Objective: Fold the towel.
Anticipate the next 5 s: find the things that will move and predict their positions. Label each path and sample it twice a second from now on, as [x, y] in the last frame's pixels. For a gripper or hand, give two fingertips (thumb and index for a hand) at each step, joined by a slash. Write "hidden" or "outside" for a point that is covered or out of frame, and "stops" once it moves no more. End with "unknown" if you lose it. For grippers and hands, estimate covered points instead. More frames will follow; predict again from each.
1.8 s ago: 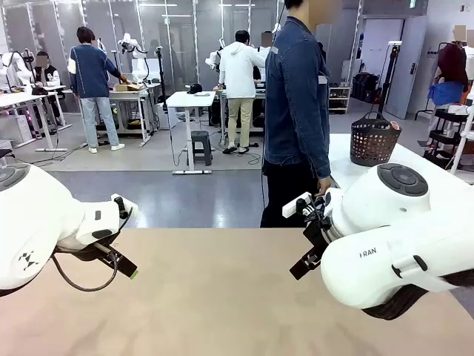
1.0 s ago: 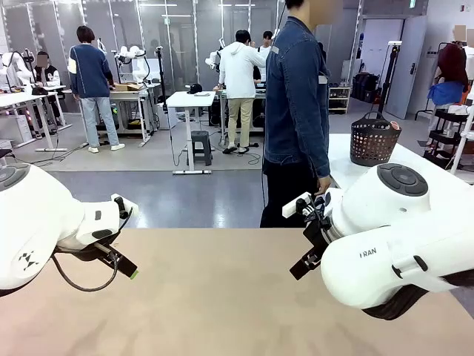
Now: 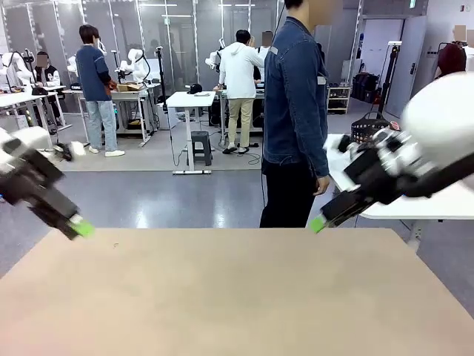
black perforated basket: [374, 142] [374, 142] [374, 142] [374, 142] [372, 142] [365, 142] [347, 148] [313, 167] [302, 193] [332, 223] [339, 230]
pink towel: [376, 142] [376, 142] [376, 142] [376, 142] [374, 141] [367, 141] [349, 147] [315, 167] [303, 193] [331, 226] [338, 234]
hand on the left: [324, 191]/[314, 195] [324, 191]/[314, 195] [324, 191]/[313, 195] [340, 166]/[335, 173] [352, 146]/[352, 155] [344, 144]/[348, 153] [323, 146]/[329, 156] [282, 152]/[286, 167] [267, 161]/[267, 184] [293, 180]/[289, 207] [334, 201]/[351, 205]
hand on the right: outside outside outside outside outside outside [331, 131]/[338, 131] [309, 143]/[318, 142] [307, 160]/[320, 161] [337, 185]/[354, 187] [345, 191]/[361, 193]
robot's left gripper: [80, 231]/[71, 234] outside outside outside stops
robot's right gripper: [336, 224]/[318, 226] [420, 204]/[421, 183] outside stops

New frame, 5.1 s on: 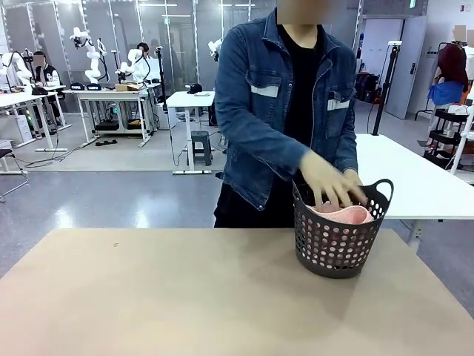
black perforated basket: [339, 230] [338, 230] [343, 230] [347, 230] [351, 230] stops
pink towel: [338, 234] [334, 241] [297, 250] [259, 258] [221, 267] [219, 252] [216, 237] [214, 224] [216, 216] [217, 208] [220, 207]
hand on the left: [342, 205]/[365, 203] [341, 226]/[348, 231] [300, 228]/[305, 235] [259, 230]/[262, 239] [218, 231]/[218, 243] [208, 198]/[207, 209] [199, 165]/[195, 175] [187, 139]/[181, 148] [160, 142]/[160, 152] [133, 145]/[138, 156] [130, 142]/[137, 155]
hand on the right: [345, 191]/[361, 193] [347, 190]/[359, 194] [352, 190]/[363, 193] [357, 191]/[367, 192] [362, 191]/[370, 191] [324, 183]/[327, 188] [285, 175]/[285, 186] [258, 165]/[254, 180] [276, 151]/[271, 162] [295, 136]/[288, 143] [308, 136]/[302, 142]

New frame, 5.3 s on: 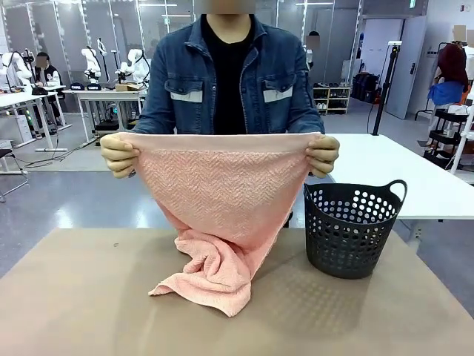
hand on the right: [315, 137]/[309, 145] [325, 138]/[318, 145] [325, 138]/[317, 146] [325, 137]/[317, 145] [323, 136]/[315, 143] [323, 135]/[315, 142] [324, 134]/[316, 140] stops
robot's left gripper: outside outside outside [3, 115]/[0, 100] [12, 133]/[11, 115] [13, 119]/[19, 90] [83, 117]/[100, 77] [115, 124]/[132, 86] [140, 140]/[153, 106] [154, 143]/[166, 112] [154, 159]/[162, 139]
robot's right gripper: outside outside [460, 134]/[469, 139] [409, 130]/[416, 155] [398, 136]/[406, 164] [388, 128]/[398, 158] [328, 114]/[337, 147] [316, 108]/[325, 141] [300, 113]/[305, 143] [298, 127]/[302, 153] [299, 149]/[301, 163]

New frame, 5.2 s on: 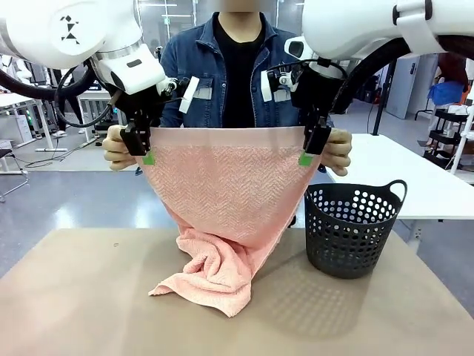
pink towel: [228, 205] [228, 205] [228, 205] [224, 210] [223, 210] [224, 198] [225, 201] [226, 216] stops
hand on the left: [129, 133]/[133, 145] [128, 134]/[131, 150] [127, 133]/[131, 149] [142, 171]/[152, 187] [188, 228]/[187, 251] [176, 195]/[179, 211] [165, 176]/[171, 187] [161, 174]/[170, 183] [163, 167]/[174, 174] [161, 152]/[171, 159] [171, 131]/[164, 142]
hand on the right: [327, 132]/[319, 139] [328, 133]/[321, 139] [327, 132]/[321, 139] [298, 165]/[290, 179] [261, 226]/[254, 245] [283, 195]/[276, 208] [290, 178]/[281, 187] [279, 179]/[268, 187] [286, 170]/[277, 178] [298, 156]/[292, 165] [302, 143]/[298, 152]

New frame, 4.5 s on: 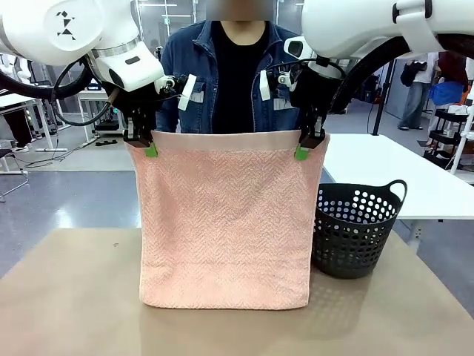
pink towel: [227, 219] [227, 219] [227, 217] [227, 214] [226, 214] [226, 214] [226, 214] [227, 214] [227, 208] stops
hand on the left: [161, 152]/[171, 159] [171, 131]/[164, 142] [140, 132]/[139, 144] [128, 125]/[132, 136] [129, 128]/[135, 138] [130, 130]/[136, 140] [131, 129]/[136, 140] [136, 130]/[141, 139] [134, 124]/[139, 133] stops
hand on the right: [298, 156]/[292, 165] [302, 143]/[298, 152] [308, 136]/[308, 148] [312, 129]/[313, 141] [317, 131]/[315, 140] [321, 132]/[316, 139] [322, 132]/[317, 139] [321, 132]/[314, 140] [323, 122]/[314, 131] [327, 122]/[318, 131] [329, 121]/[320, 129]
robot's left gripper: [153, 155]/[154, 154] [153, 155]/[154, 154] [153, 155]/[154, 154] [153, 155]/[154, 154] [154, 155]/[154, 154] [154, 155]/[154, 154] [150, 162]/[157, 145] [148, 139]/[155, 115] [135, 120]/[142, 83] [142, 130]/[149, 94] [154, 141]/[162, 111]
robot's right gripper: [299, 158]/[299, 159] [299, 158]/[299, 159] [299, 158]/[299, 159] [299, 158]/[299, 159] [299, 158]/[299, 159] [298, 158]/[299, 159] [298, 156]/[299, 161] [303, 121]/[304, 146] [318, 94]/[320, 127] [307, 102]/[310, 134] [294, 114]/[296, 141]

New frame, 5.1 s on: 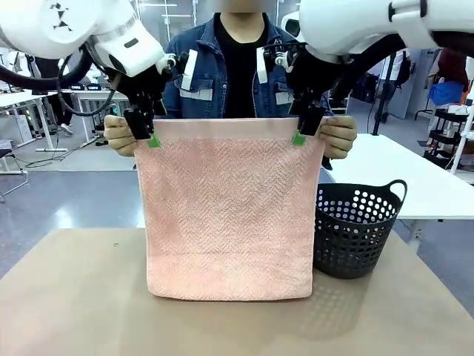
pink towel: [230, 208] [230, 207] [229, 205] [227, 205] [226, 194] [225, 182] [224, 171] [224, 157] [226, 158] stops
hand on the left: [132, 122]/[138, 132] [132, 122]/[138, 132] [130, 120]/[136, 130] [131, 123]/[137, 133] [141, 153]/[147, 164] [151, 183]/[157, 195] [161, 213]/[167, 226] [148, 129]/[146, 140] [135, 115]/[119, 129] [133, 118]/[122, 133] [133, 122]/[132, 135]
hand on the right: [329, 120]/[321, 129] [330, 119]/[322, 129] [327, 117]/[320, 126] [323, 121]/[316, 131] [312, 151]/[307, 163] [302, 181]/[298, 195] [291, 211]/[289, 226] [309, 131]/[313, 145] [319, 118]/[325, 137] [320, 119]/[322, 136] [319, 119]/[316, 132]
robot's left gripper: [156, 145]/[163, 116] [161, 148]/[163, 138] [158, 147]/[160, 143] stops
robot's right gripper: [293, 117]/[296, 143] [295, 132]/[297, 148] [293, 139]/[294, 144] stops

